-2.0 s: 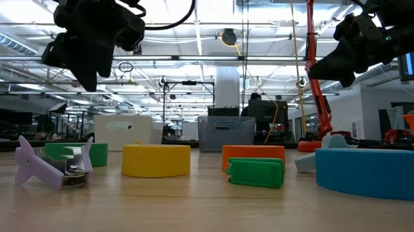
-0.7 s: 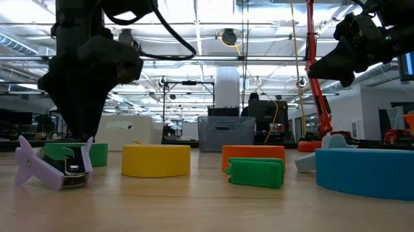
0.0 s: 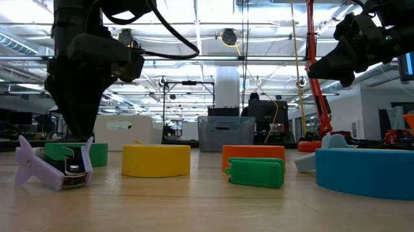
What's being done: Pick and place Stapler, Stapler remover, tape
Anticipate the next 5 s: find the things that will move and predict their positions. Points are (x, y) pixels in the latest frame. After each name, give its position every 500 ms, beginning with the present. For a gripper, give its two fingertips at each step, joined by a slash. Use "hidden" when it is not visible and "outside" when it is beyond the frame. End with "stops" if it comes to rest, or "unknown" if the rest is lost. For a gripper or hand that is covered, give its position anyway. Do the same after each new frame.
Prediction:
green tape roll: (76, 155) (76, 155) (80, 154) (87, 139) (148, 36) (206, 25) (226, 37) (244, 48) (245, 48) (246, 51) (243, 56)
robot's left gripper: (80, 139)/(87, 139) (79, 145)/(85, 146) (75, 168)/(81, 172) (77, 152)/(79, 152) (154, 49)/(157, 46) (205, 40)/(207, 37) (222, 45)/(224, 43) (241, 53)/(243, 52) (241, 55)/(244, 53) (241, 57)/(243, 55) (236, 63)/(239, 61)
robot's right gripper: (310, 70)/(309, 77) (310, 70)/(309, 77) (310, 71)/(309, 77) (309, 71)/(309, 77) (305, 57)/(304, 64) (296, 20)/(292, 31) (266, 32)/(266, 43) (254, 38)/(260, 53) (250, 39)/(256, 55) (244, 41)/(249, 57) (245, 47)/(248, 55)

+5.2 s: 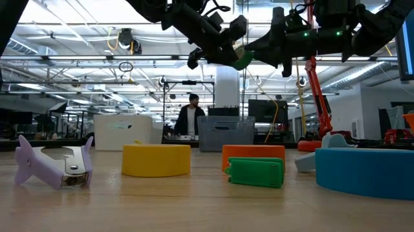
green tape roll: (241, 57) (241, 57) (241, 60) (240, 63) (237, 70) (221, 91) (218, 104) (219, 114) (219, 119) (219, 124) hidden
robot's left gripper: (236, 63)/(239, 61) (238, 63)/(240, 61) (237, 65)/(244, 61) (226, 58)/(232, 53) (183, 51)/(189, 49) (148, 62)/(155, 62) (143, 88)/(149, 87) (151, 96)/(157, 93) stops
robot's right gripper: (245, 49)/(248, 55) (246, 49)/(248, 54) (246, 50)/(247, 54) (246, 51)/(248, 55) (237, 57)/(239, 61) (220, 80)/(222, 84) (217, 100)/(220, 104) (218, 106)/(222, 109) (220, 118)/(224, 121) (214, 112)/(218, 115) (218, 118)/(223, 121)

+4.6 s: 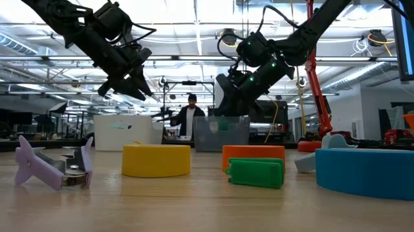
robot's left gripper: (147, 99)/(153, 95) (149, 97)/(154, 93) (150, 97)/(155, 93) (153, 95)/(158, 91) (154, 78)/(158, 71) (132, 53)/(136, 44) (111, 59)/(116, 51) (102, 66)/(105, 58) stops
robot's right gripper: (216, 115)/(221, 118) (218, 118)/(224, 121) (215, 103)/(222, 107) (241, 64)/(242, 67) (270, 50)/(266, 55) (296, 30)/(288, 38) (282, 56)/(277, 66) (332, 109)/(325, 114) (367, 136)/(358, 139) (360, 148)/(355, 150) (369, 161)/(365, 161)

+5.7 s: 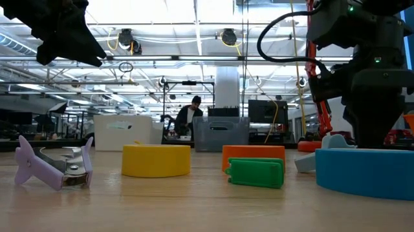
robot's left gripper: (103, 64)/(107, 57) (109, 56)/(113, 47) (114, 47)/(118, 38) (159, 31)/(162, 21) (134, 62)/(138, 52) (108, 40)/(111, 32) (105, 43)/(108, 35) (89, 48)/(92, 41) (74, 51)/(76, 43) (65, 56)/(65, 48) (66, 53)/(67, 45)
robot's right gripper: (363, 160)/(361, 160) (354, 157)/(353, 158) (288, 109)/(289, 112) (232, 57)/(232, 57) (254, 83)/(254, 84) (250, 79)/(250, 79) (247, 78)/(247, 78) (239, 75)/(239, 75) (238, 79)/(239, 79) stops

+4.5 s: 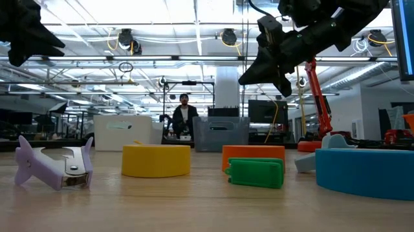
robot's right gripper: (239, 82)/(239, 82) (239, 81)/(239, 81) (256, 71)/(256, 79) (272, 57)/(271, 77) (254, 57)/(256, 75) (256, 68)/(263, 83) (256, 106)/(269, 118) (245, 102)/(258, 114) (237, 95)/(249, 107) stops

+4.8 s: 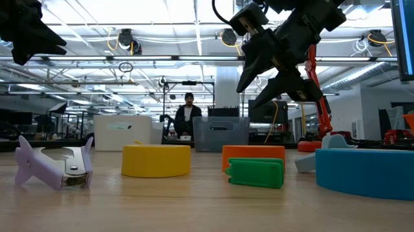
robot's right gripper: (239, 93)/(253, 107) (237, 92)/(250, 106) (242, 99)/(257, 111) (259, 102)/(277, 108) (253, 126)/(272, 131) (255, 141)/(274, 144) (256, 159)/(276, 161) (255, 162)/(274, 165) stops

